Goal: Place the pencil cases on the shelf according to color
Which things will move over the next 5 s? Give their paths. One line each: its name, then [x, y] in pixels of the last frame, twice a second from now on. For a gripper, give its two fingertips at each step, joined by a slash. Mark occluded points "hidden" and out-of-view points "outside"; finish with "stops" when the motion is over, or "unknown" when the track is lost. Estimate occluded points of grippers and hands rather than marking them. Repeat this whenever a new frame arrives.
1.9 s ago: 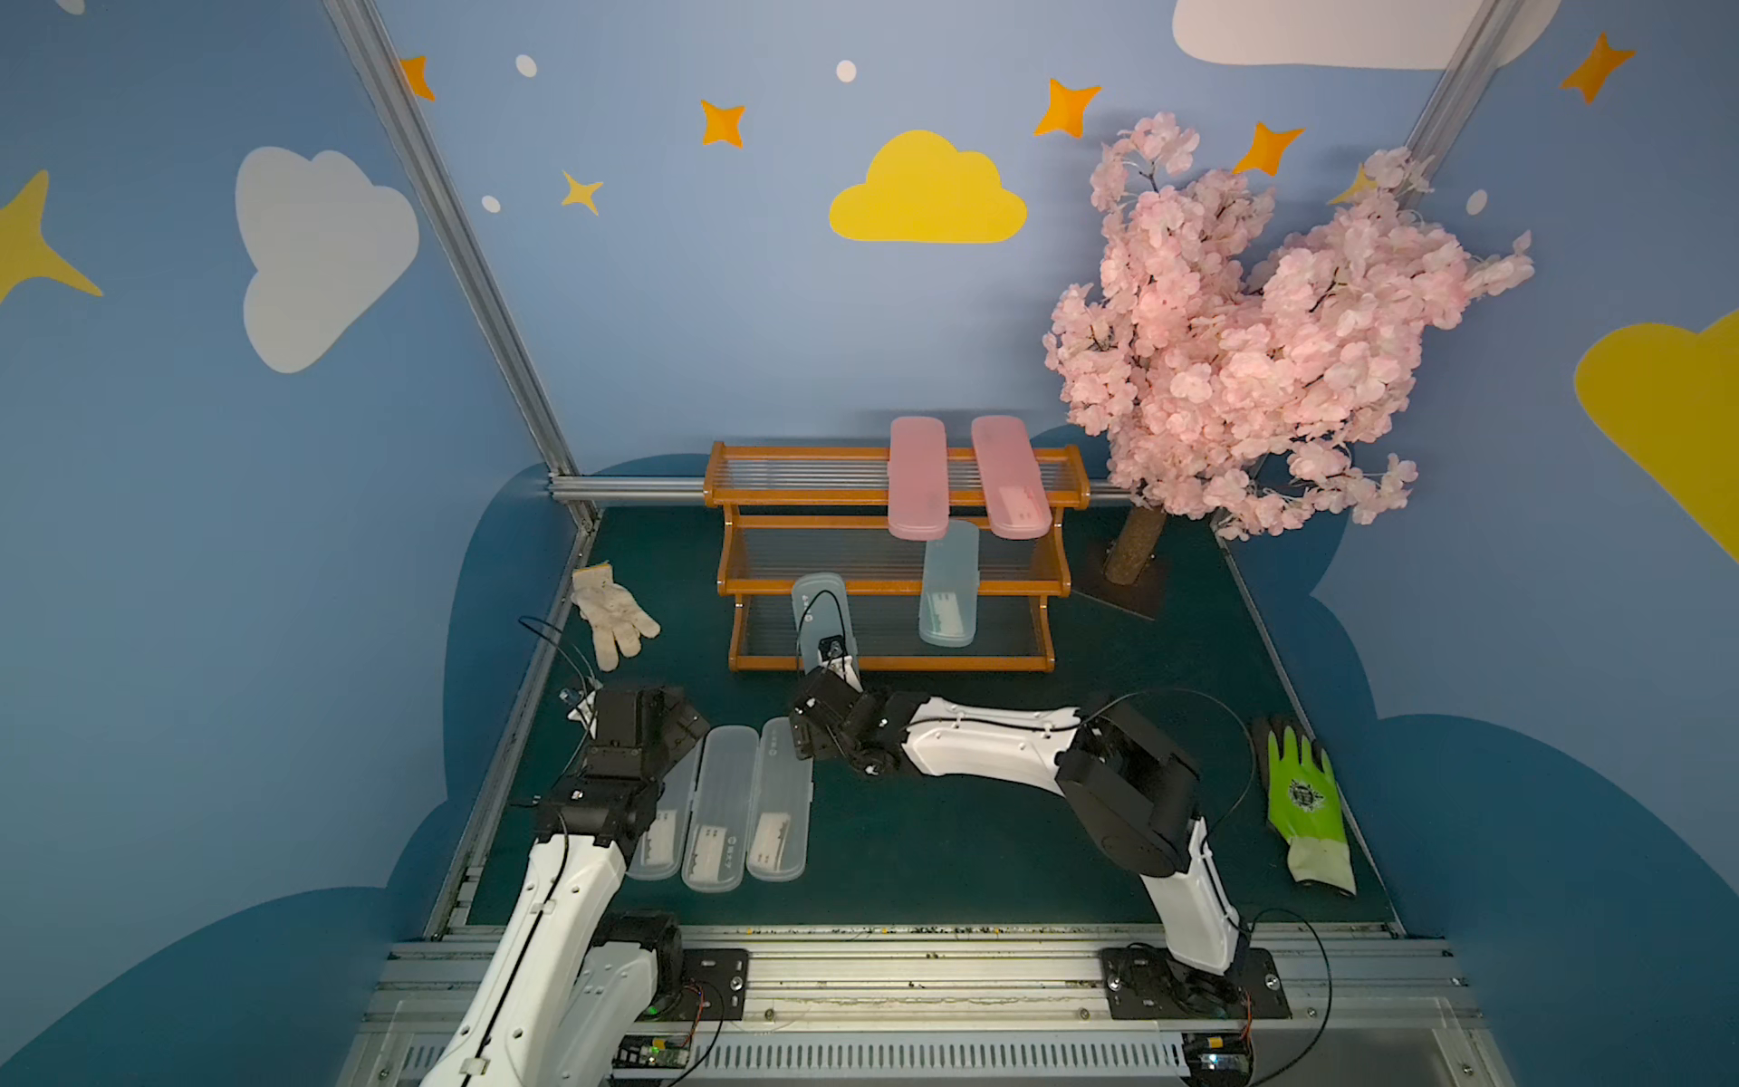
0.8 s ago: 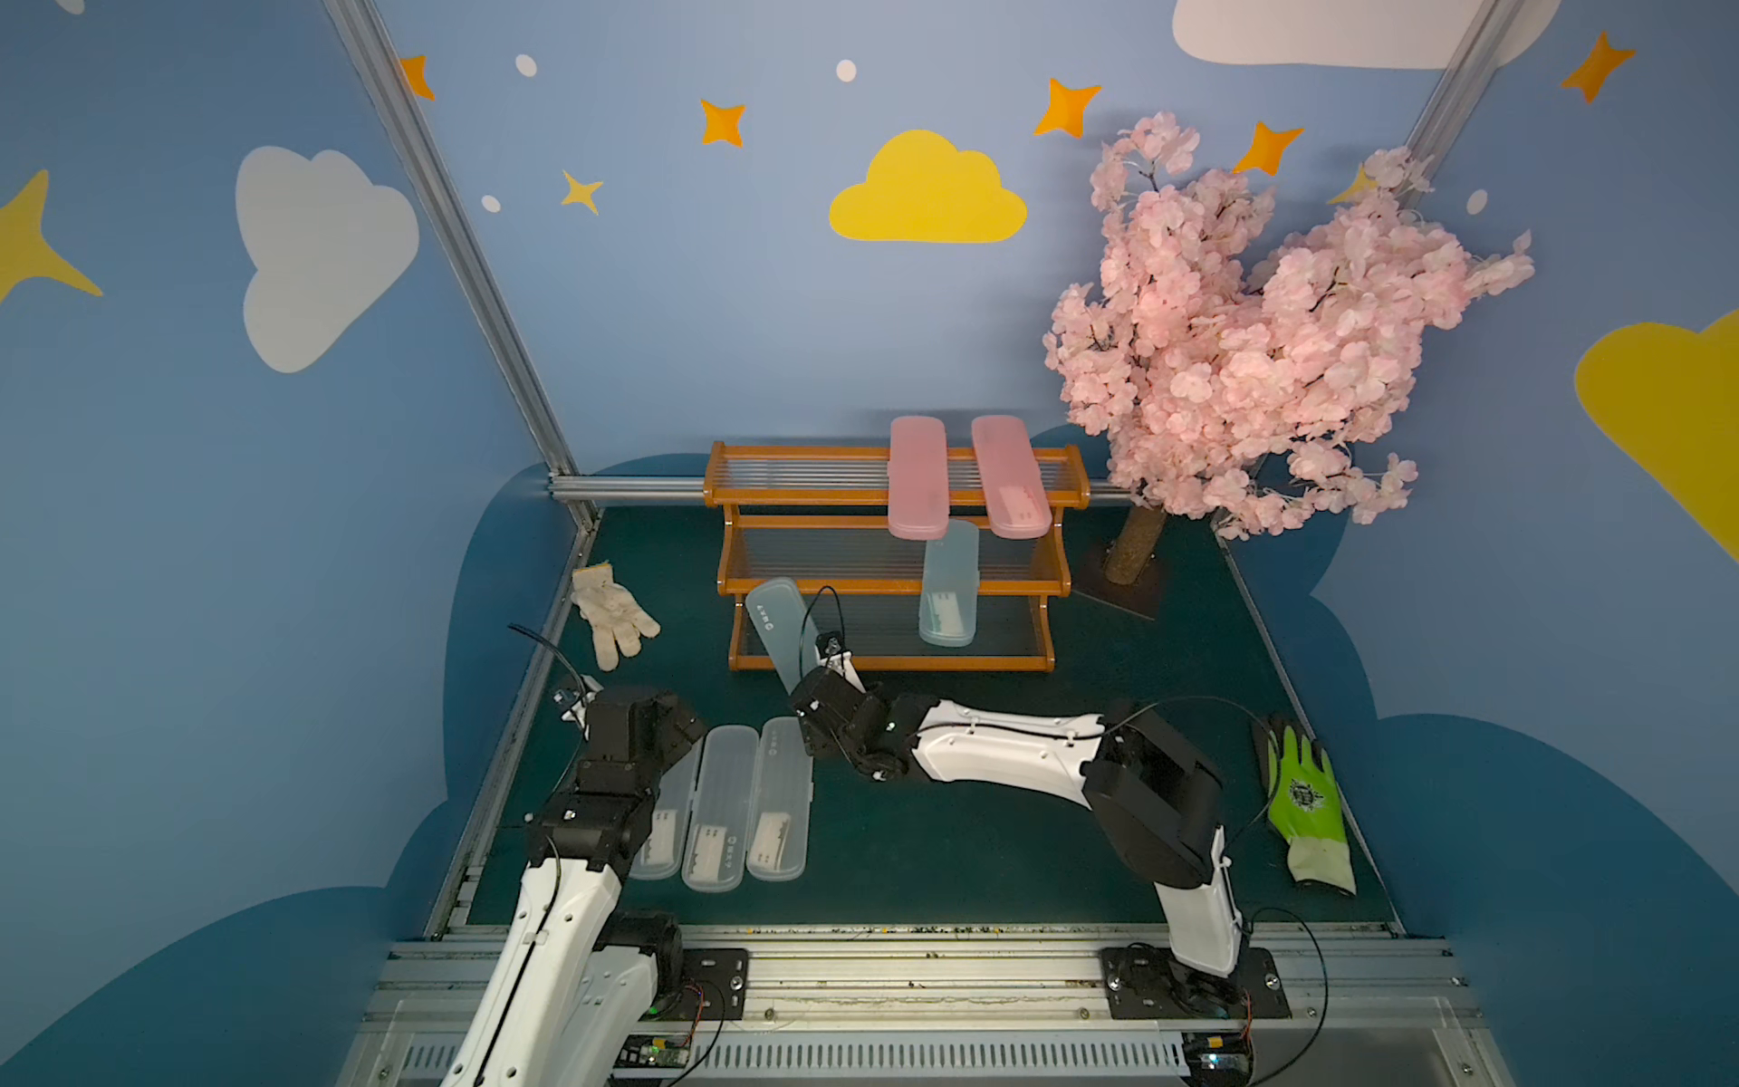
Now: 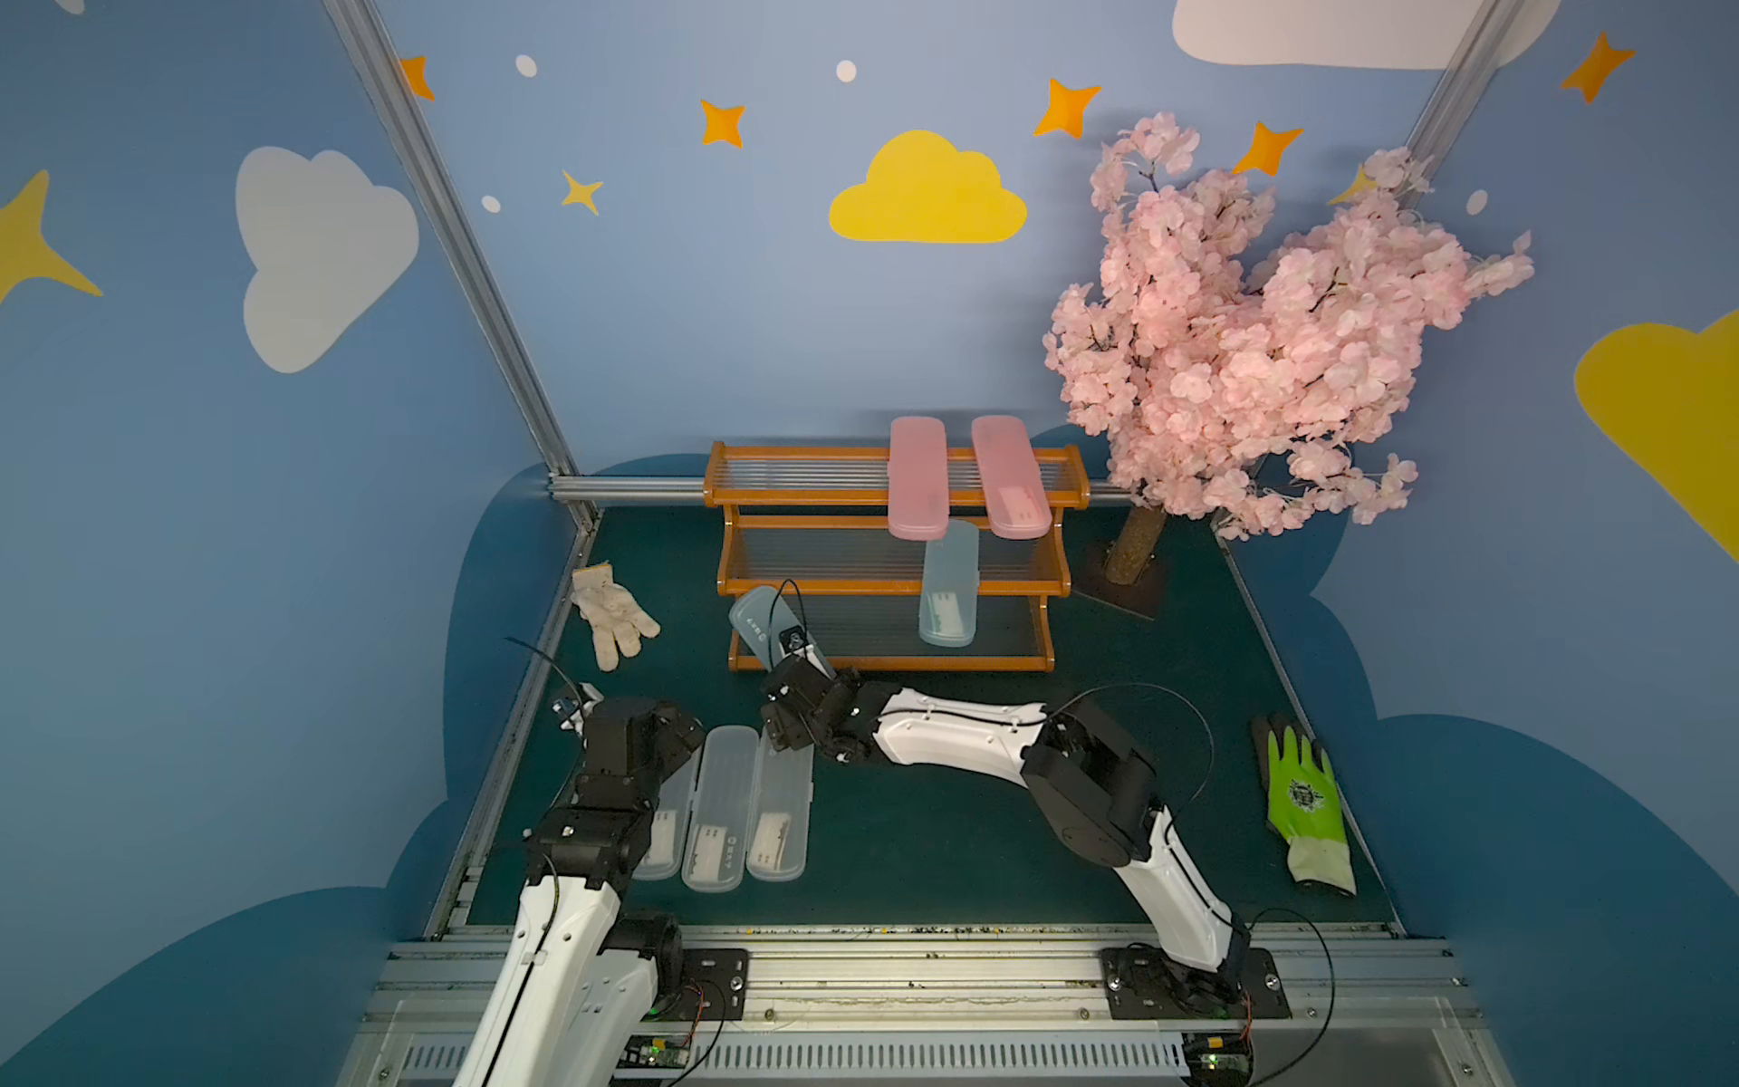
blue pencil case: [780, 644] [755, 662] [765, 655] [791, 689] [837, 727] [878, 755] [878, 755] [879, 753] [885, 743] [880, 707] [851, 627]
robot's left gripper: [618, 758]/[676, 708] [623, 757]/[681, 708] [622, 754]/[681, 707] [623, 754]/[681, 707] [642, 752]/[697, 705] [657, 751]/[712, 705] [658, 754]/[713, 709] [659, 755]/[714, 711] [659, 755]/[714, 711] [654, 741]/[711, 698] [649, 698]/[710, 658]
robot's right gripper: [776, 709]/[834, 683] [771, 703]/[819, 678] [784, 691]/[806, 677] [828, 725]/[844, 712] [907, 749]/[928, 736] [912, 784]/[971, 749] [884, 814]/[936, 774] [881, 812]/[928, 774] [901, 808]/[942, 779] [884, 781]/[930, 755] [848, 705]/[899, 685]

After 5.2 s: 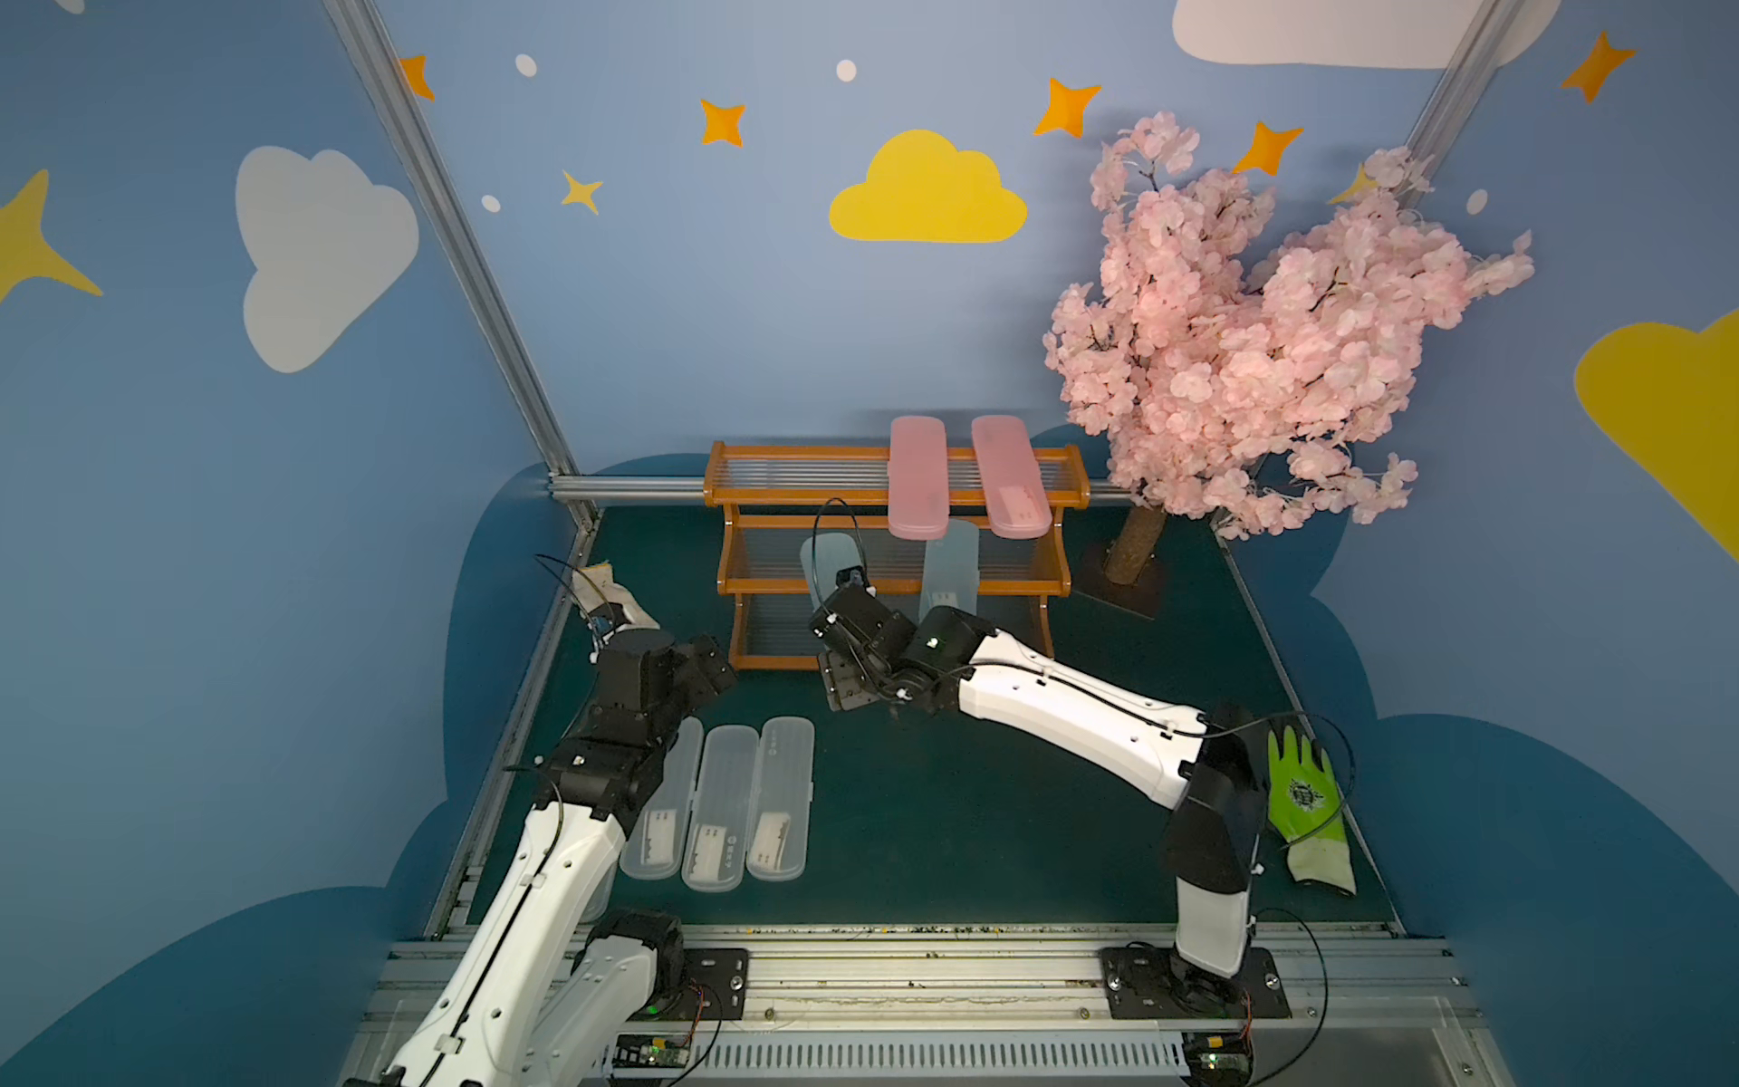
clear pencil case: [780, 799] [780, 799] [780, 799] [780, 799] [780, 799] [780, 799] [780, 799] [780, 799] [792, 798] [856, 791] [895, 783]
clear pencil case: [720, 807] [720, 807] [720, 807] [720, 807] [720, 807] [720, 807] [720, 807] [720, 807] [733, 806] [796, 799] [838, 793]
clear pencil case: [660, 796] [660, 796] [660, 796] [660, 796] [660, 796] [660, 796] [660, 796] [660, 796] [673, 795] [736, 788] [776, 788]
clear pencil case: [603, 832] [603, 832] [603, 832] [603, 832] [603, 832] [603, 832] [603, 832] [603, 832] [618, 832] [677, 832] [721, 833]
robot's left gripper: [651, 680]/[714, 642] [650, 660]/[716, 627] [655, 659]/[720, 627] [658, 659]/[723, 628] [660, 665]/[725, 635] [632, 719]/[695, 677] [570, 801]/[608, 734] [540, 819]/[569, 748] [561, 815]/[590, 747] [648, 796]/[691, 739] [695, 801]/[751, 758]
robot's right gripper: [833, 671]/[884, 656] [806, 622]/[856, 612] [808, 604]/[857, 599] [799, 595]/[859, 592] [791, 601]/[858, 593] [794, 662]/[864, 638] [787, 785]/[849, 752] [794, 817]/[852, 779] [825, 823]/[881, 784] [863, 800]/[921, 768] [900, 787]/[963, 771]

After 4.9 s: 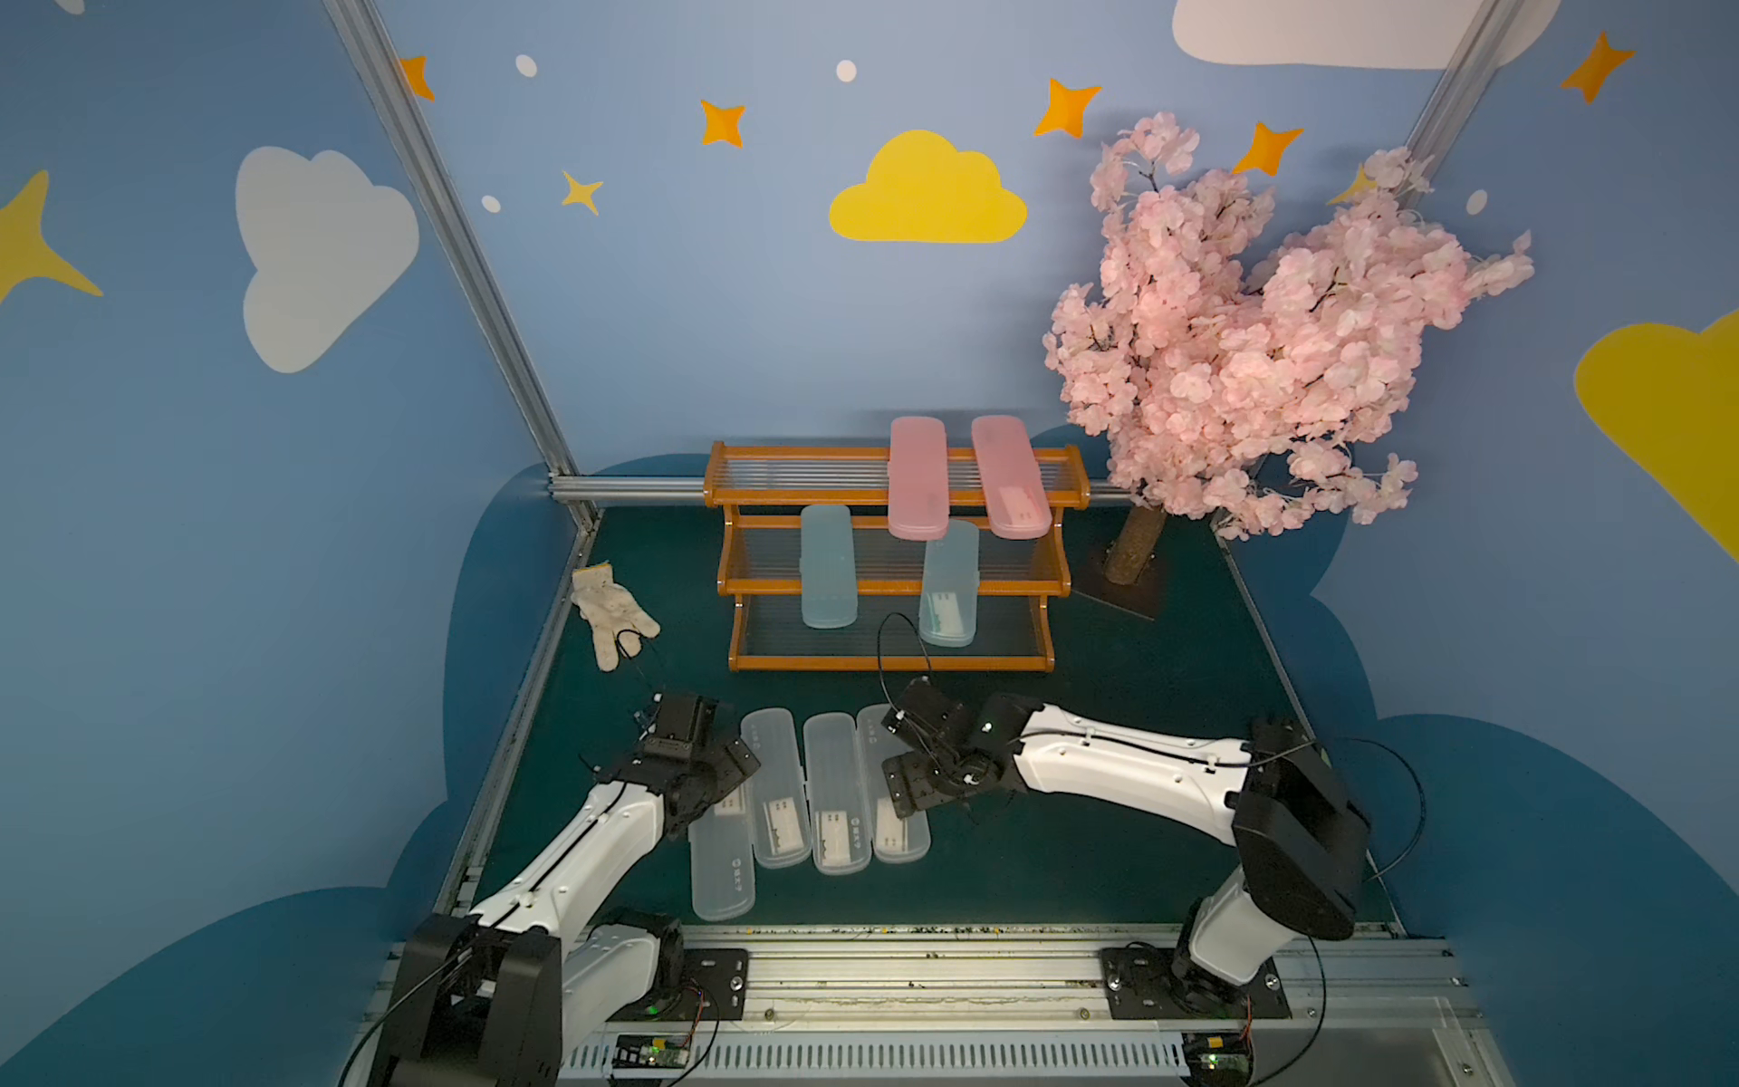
clear pencil case: [894, 783] [899, 783] [902, 783] [912, 778] [921, 774] [940, 757] [975, 720] [1002, 683] [999, 654] stops
robot's left gripper: [692, 803]/[746, 758] [688, 768]/[748, 731] [668, 751]/[733, 717] [677, 722]/[743, 691] [675, 724]/[742, 694] [694, 703]/[763, 678] [691, 697]/[761, 672] [691, 703]/[761, 679] [694, 717]/[763, 693] [689, 730]/[757, 705] [691, 743]/[758, 718]
robot's right gripper: [896, 790]/[957, 770] [886, 793]/[949, 784] [880, 792]/[943, 783] [940, 826]/[1002, 806] [940, 838]/[994, 809] [947, 833]/[993, 814] [1003, 797]/[1054, 787] [993, 734]/[1041, 732] [980, 690]/[1029, 692] [993, 680]/[1056, 684] [1010, 740]/[1036, 743]

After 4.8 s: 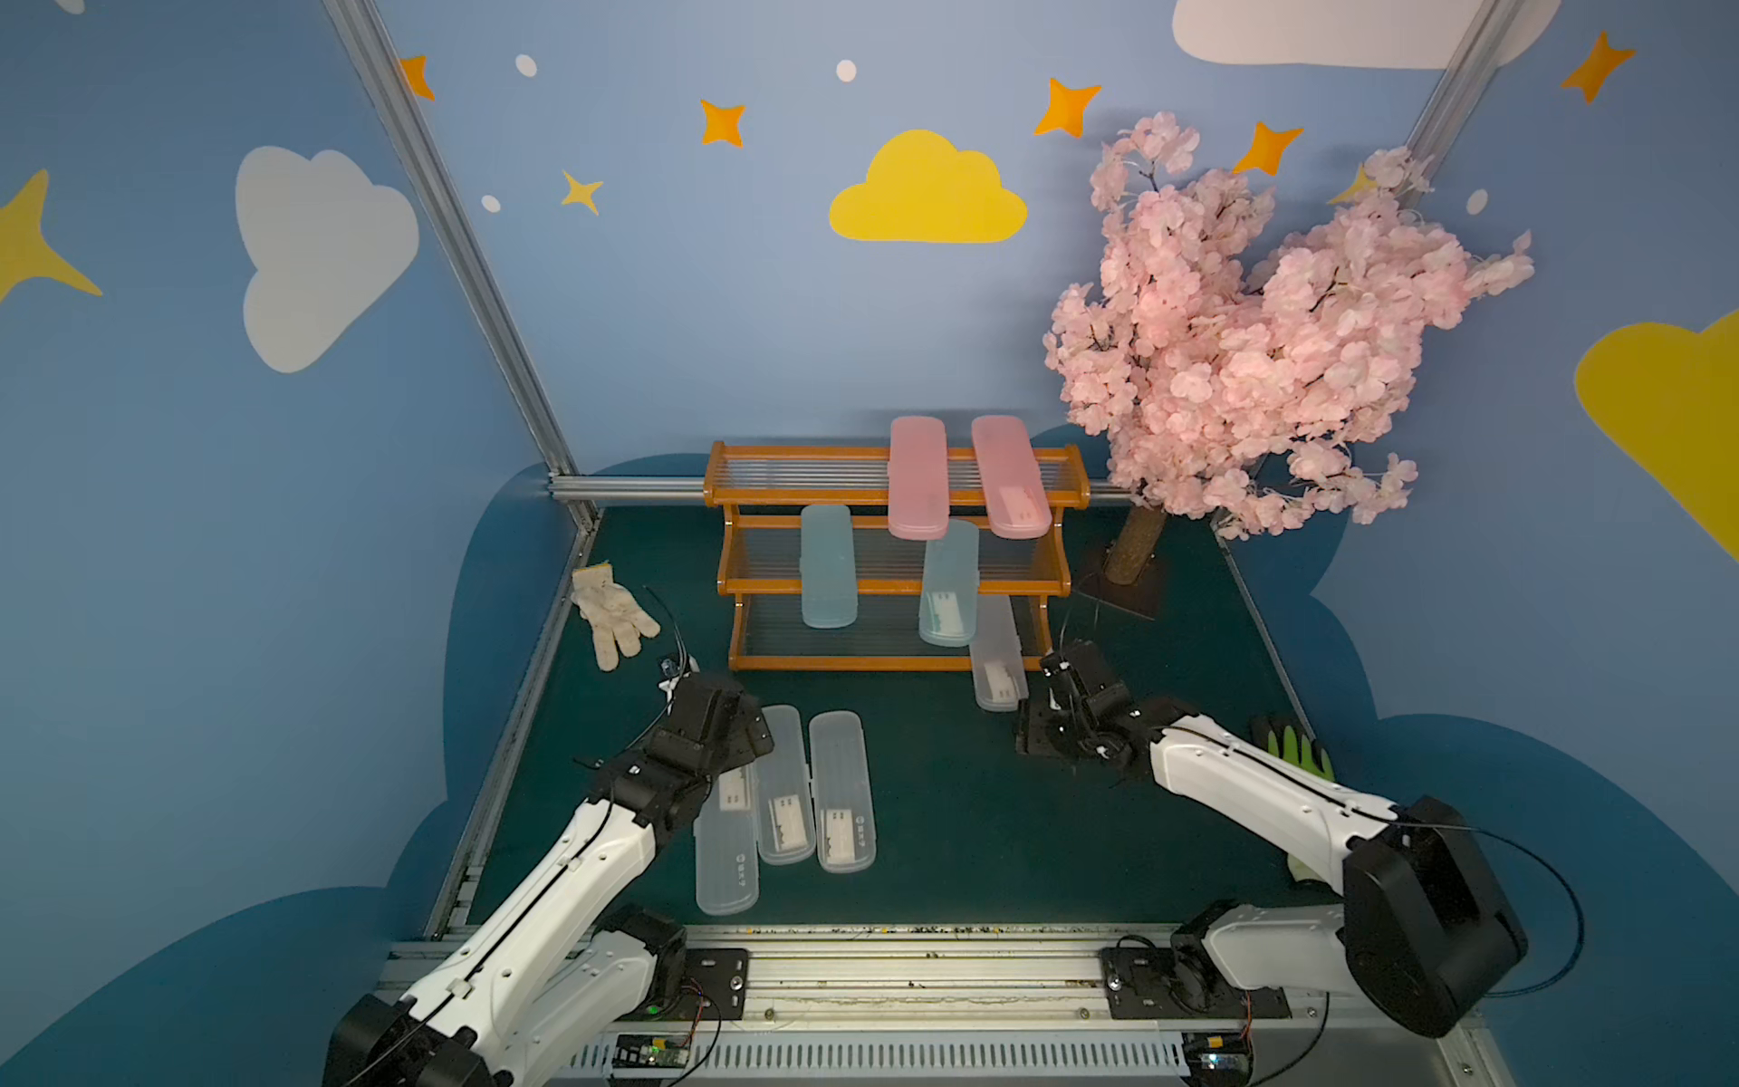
clear pencil case: [842, 791] [842, 791] [842, 791] [842, 791] [849, 790] [867, 789] [885, 792] [904, 800] [917, 798] [912, 753] [901, 711]
robot's left gripper: [687, 739]/[755, 714] [692, 743]/[760, 718] [694, 750]/[760, 725] [676, 772]/[738, 737] [677, 775]/[737, 736] [678, 783]/[738, 745] [684, 786]/[744, 749] [686, 786]/[746, 749] [690, 786]/[750, 750] [699, 767]/[761, 734] [697, 765]/[760, 733]
robot's right gripper: [1016, 724]/[1057, 728] [997, 717]/[1019, 720] [986, 700]/[1017, 705] [939, 745]/[997, 748] [837, 787]/[895, 775] [819, 793]/[878, 773] [891, 807]/[952, 786] [932, 863]/[989, 828] [942, 872]/[992, 836] [941, 844]/[987, 817] [907, 770]/[956, 755]

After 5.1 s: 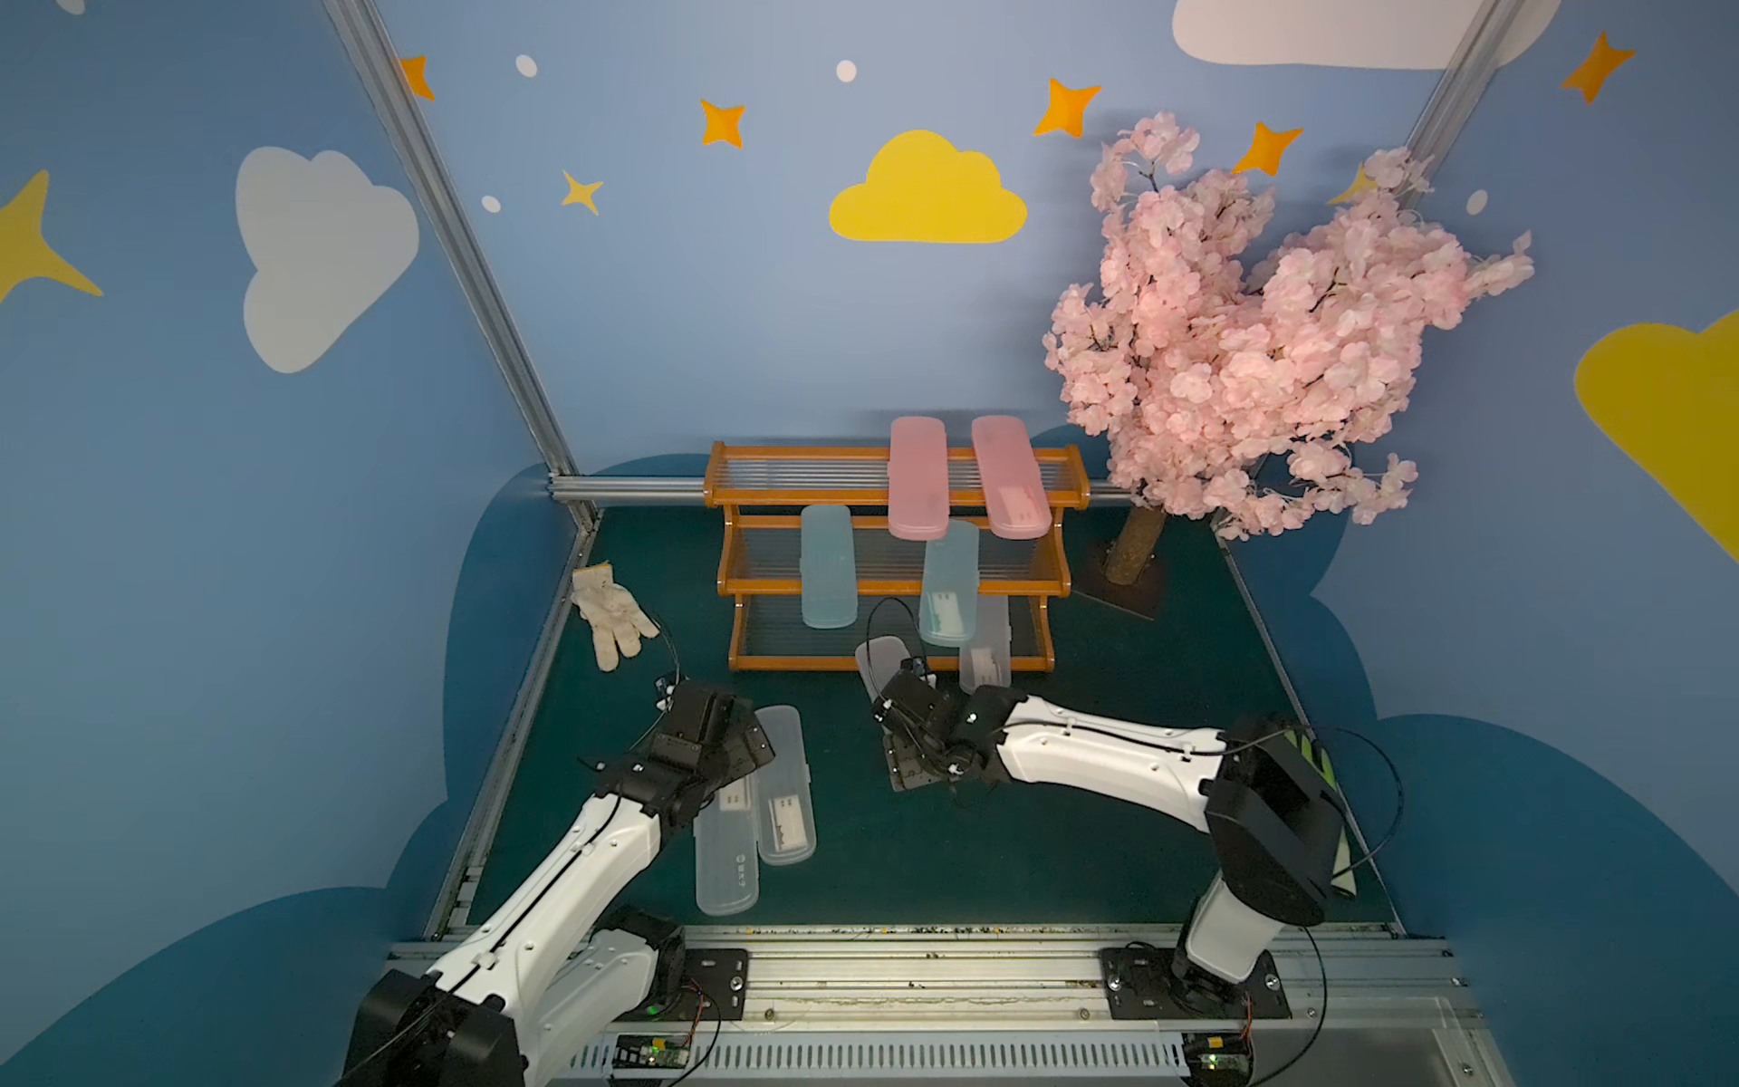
clear pencil case: [894, 704] [884, 663] [888, 639] stops
clear pencil case: [783, 785] [783, 785] [783, 785] [783, 785] [783, 785] [783, 785] [783, 785] [783, 785] [796, 777] [819, 764] [823, 761]
robot's left gripper: [697, 764]/[760, 733] [698, 764]/[761, 734] [698, 762]/[762, 735] [700, 761]/[764, 735] [707, 767]/[771, 741] [713, 778]/[778, 754] [718, 779]/[783, 757] [717, 778]/[788, 761] [755, 826]/[825, 815] [818, 793]/[886, 784] [697, 789]/[765, 758]
robot's right gripper: [898, 757]/[947, 744] [875, 710]/[922, 705] [871, 683]/[920, 680] [872, 705]/[934, 699] [890, 752]/[944, 743] [899, 716]/[921, 714] [888, 711]/[919, 707] [882, 769]/[936, 754] [921, 807]/[980, 797] [926, 797]/[987, 789] [835, 793]/[898, 772]

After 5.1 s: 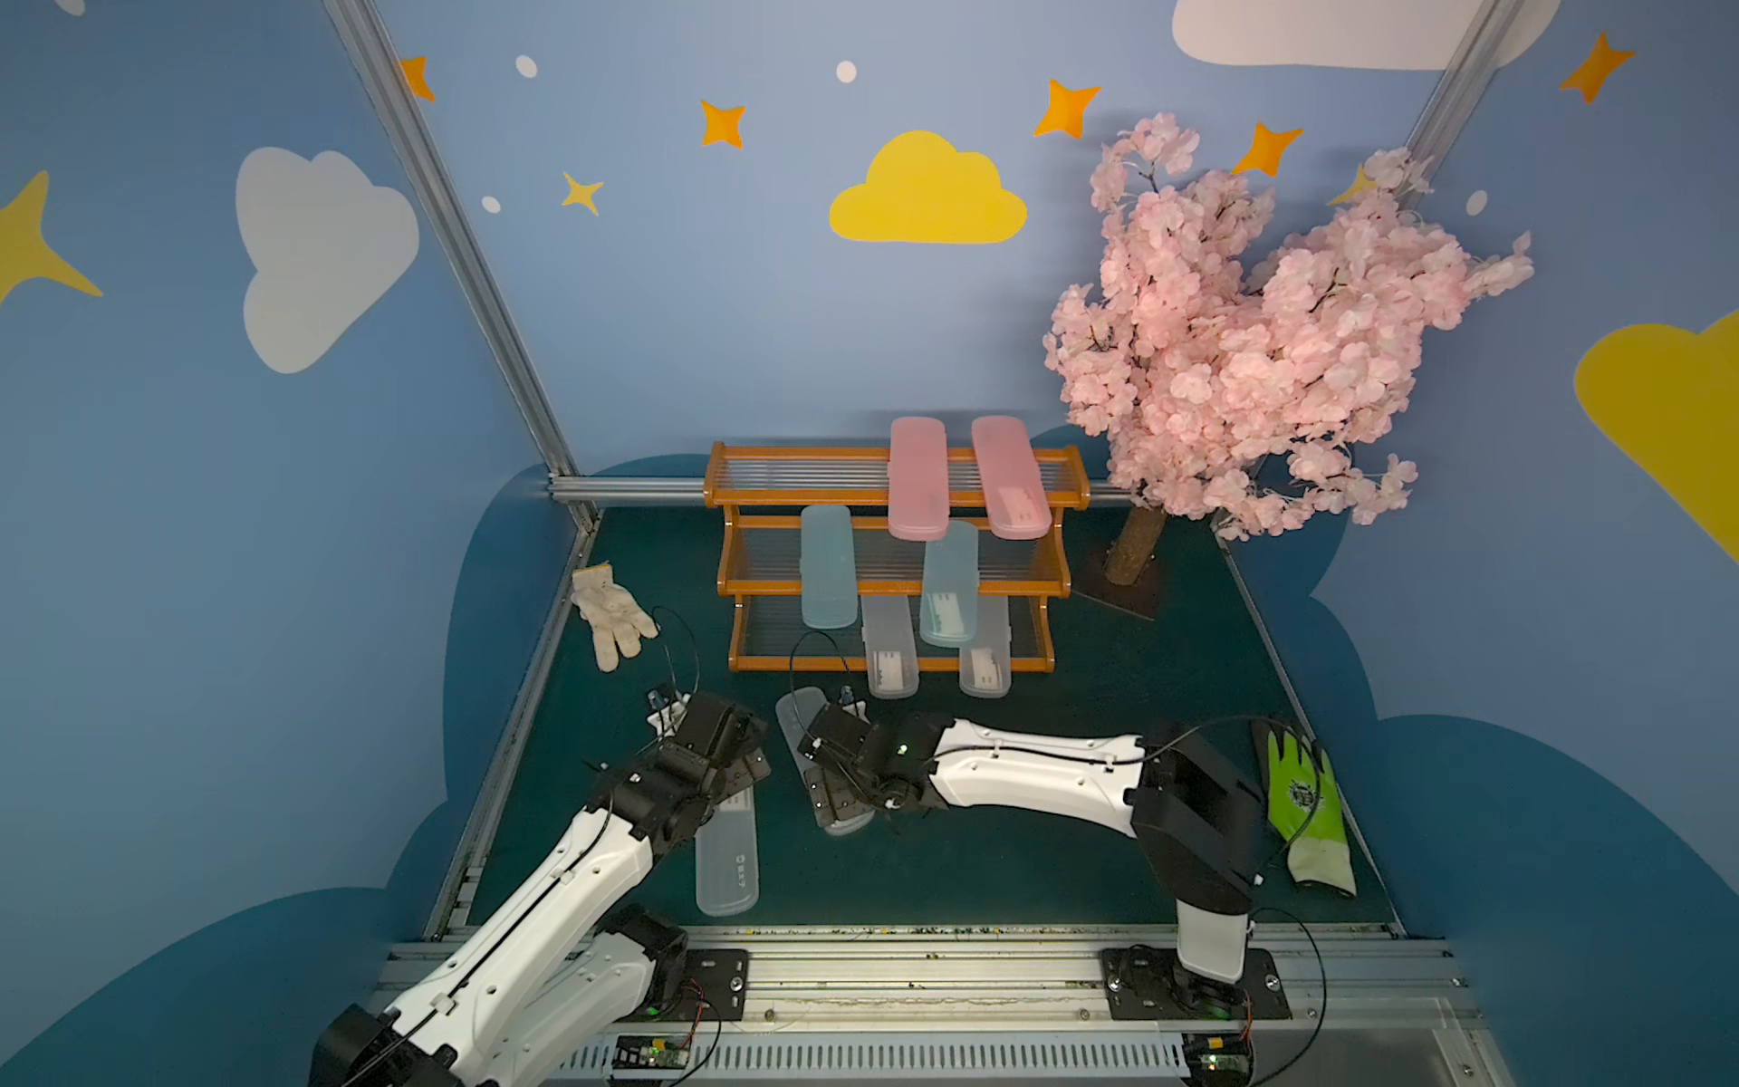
clear pencil case: [823, 761] [823, 761] [823, 761] [834, 754] [845, 747] [845, 747] [847, 747] [853, 749] [841, 734] [816, 690] [818, 663]
robot's left gripper: [682, 784]/[749, 747] [660, 788]/[721, 745] [662, 787]/[724, 744] [674, 779]/[737, 742] [672, 775]/[734, 739] [673, 777]/[735, 740] [678, 777]/[739, 740] [681, 777]/[741, 739] [677, 771]/[734, 730] [674, 753]/[731, 712] [681, 752]/[739, 713]
robot's right gripper: [820, 793]/[883, 770] [825, 828]/[887, 799] [820, 836]/[876, 807] [837, 822]/[881, 800] [822, 770]/[862, 754] [814, 786]/[878, 768] [814, 800]/[875, 784] [839, 806]/[889, 792] [841, 806]/[891, 787] [796, 753]/[846, 735] [816, 710]/[863, 700]

